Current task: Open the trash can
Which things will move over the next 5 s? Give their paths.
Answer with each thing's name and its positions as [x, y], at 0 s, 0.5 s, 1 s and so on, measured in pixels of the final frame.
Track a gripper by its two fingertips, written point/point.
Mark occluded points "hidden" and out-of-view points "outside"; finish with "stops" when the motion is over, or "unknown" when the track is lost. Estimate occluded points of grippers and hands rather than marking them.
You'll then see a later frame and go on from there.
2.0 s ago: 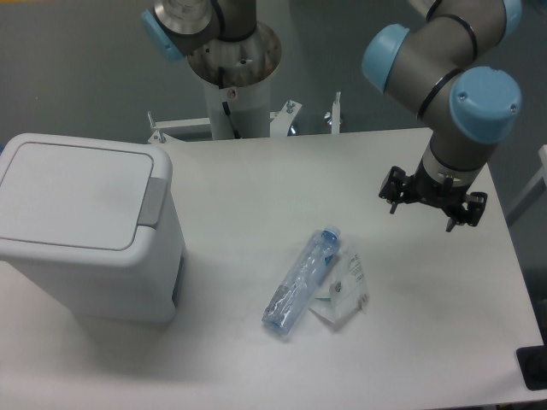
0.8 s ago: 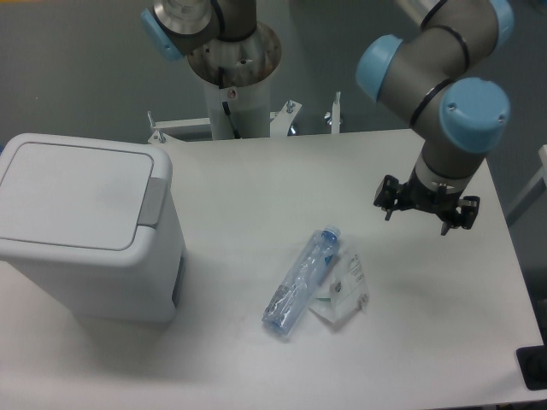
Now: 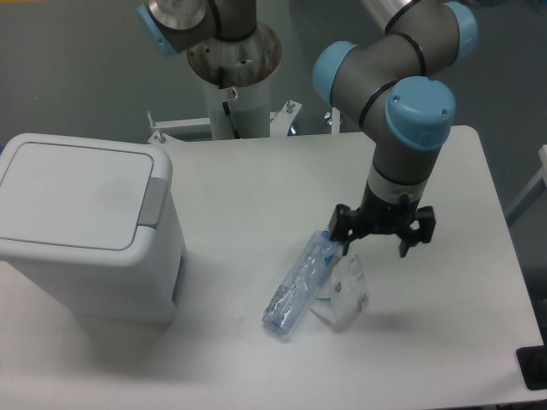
gripper: [403, 247]/[350, 246] [370, 264]/[314, 263] [303, 238]/[242, 230] [282, 232]/[222, 222] [275, 222]/[215, 210] [283, 218]/[224, 208] [257, 217]/[196, 206] [225, 217]/[163, 203] [229, 200]/[168, 188] [236, 201]/[175, 191] [223, 217]/[162, 206]

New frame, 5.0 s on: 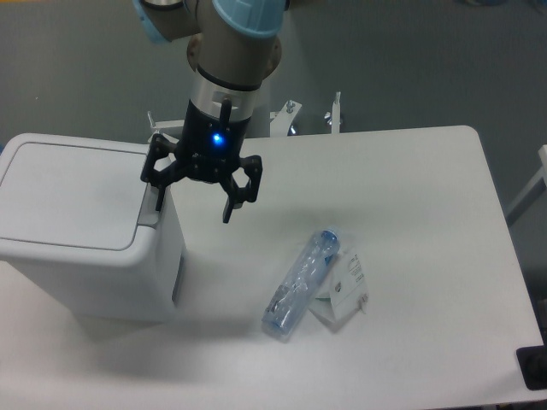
white trash can lid: [75, 196] [75, 196] [75, 196] [75, 196] [75, 196] [75, 196] [68, 191] [8, 156] stops
gripper: [223, 217]/[162, 206] [224, 216]/[162, 205] [224, 218]/[163, 206] [223, 217]/[162, 206] [223, 218]/[163, 206] [222, 218]/[161, 206] [222, 218]/[161, 207] [221, 219]/[161, 208] [222, 217]/[160, 206] [333, 224]/[272, 222] [439, 219]/[383, 217]

